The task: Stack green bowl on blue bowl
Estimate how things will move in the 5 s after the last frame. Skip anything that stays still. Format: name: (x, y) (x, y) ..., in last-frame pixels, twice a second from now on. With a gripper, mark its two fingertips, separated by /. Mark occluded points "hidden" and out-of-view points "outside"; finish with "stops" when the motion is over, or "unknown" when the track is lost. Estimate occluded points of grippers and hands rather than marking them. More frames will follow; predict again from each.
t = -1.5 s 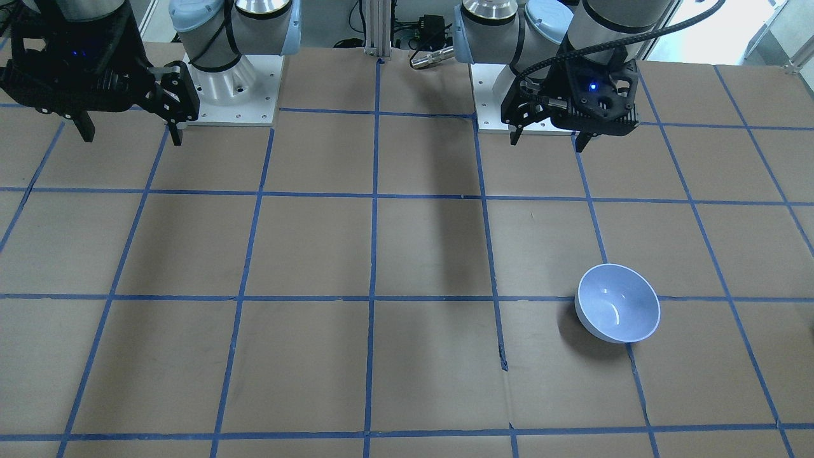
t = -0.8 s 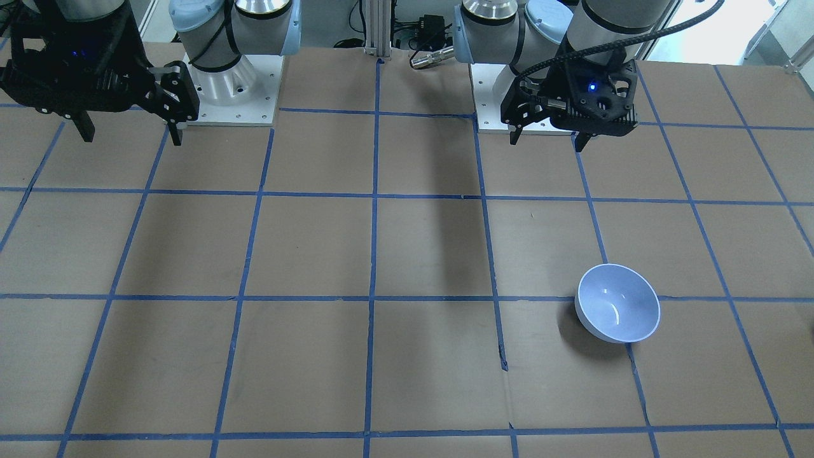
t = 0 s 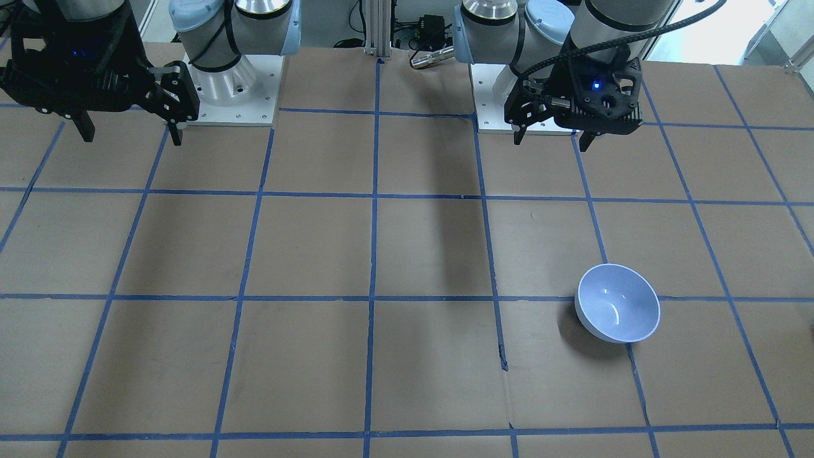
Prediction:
robot's left gripper: (578, 148)/(518, 142) (576, 148)/(516, 141) (578, 155)/(519, 145) (625, 172)/(565, 153) (682, 192)/(624, 165) (738, 221)/(682, 187) (778, 242)/(726, 204) outside/(766, 212) outside/(795, 223) outside outside

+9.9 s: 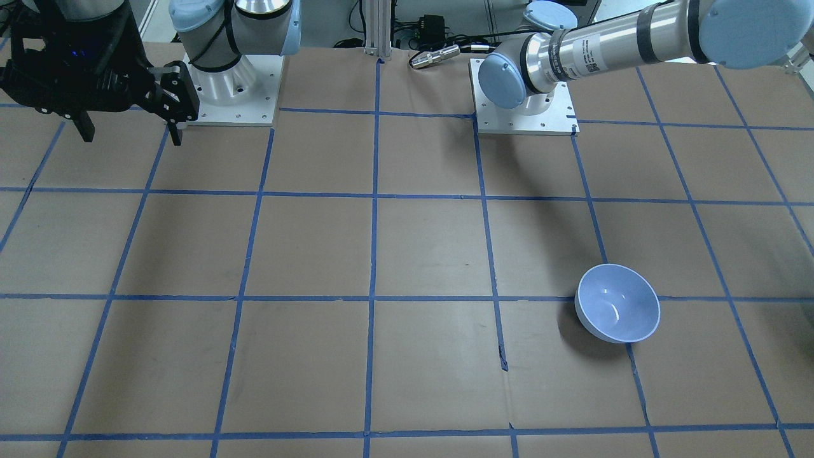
green bowl: hidden hidden hidden hidden hidden hidden (672, 290) (654, 295) (636, 299) (622, 302) (621, 301)
robot's left gripper: outside outside outside outside (767, 302)/(764, 299) (669, 281)/(666, 279) (628, 265)/(625, 263) (612, 272)/(609, 270) (599, 274)/(596, 272) (603, 279)/(586, 267) (617, 275)/(575, 249)

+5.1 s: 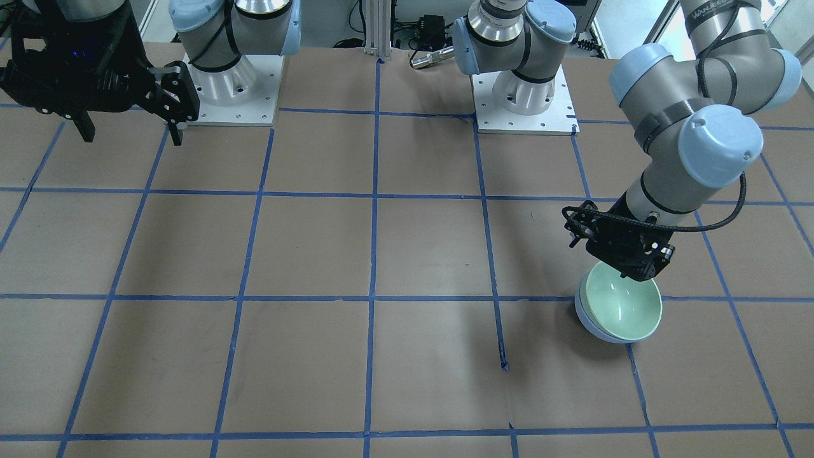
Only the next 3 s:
robot's left gripper: (617, 273)/(572, 246) (586, 248)/(534, 230) (569, 198)/(513, 193) (579, 159)/(520, 155) (580, 151)/(521, 146) stops

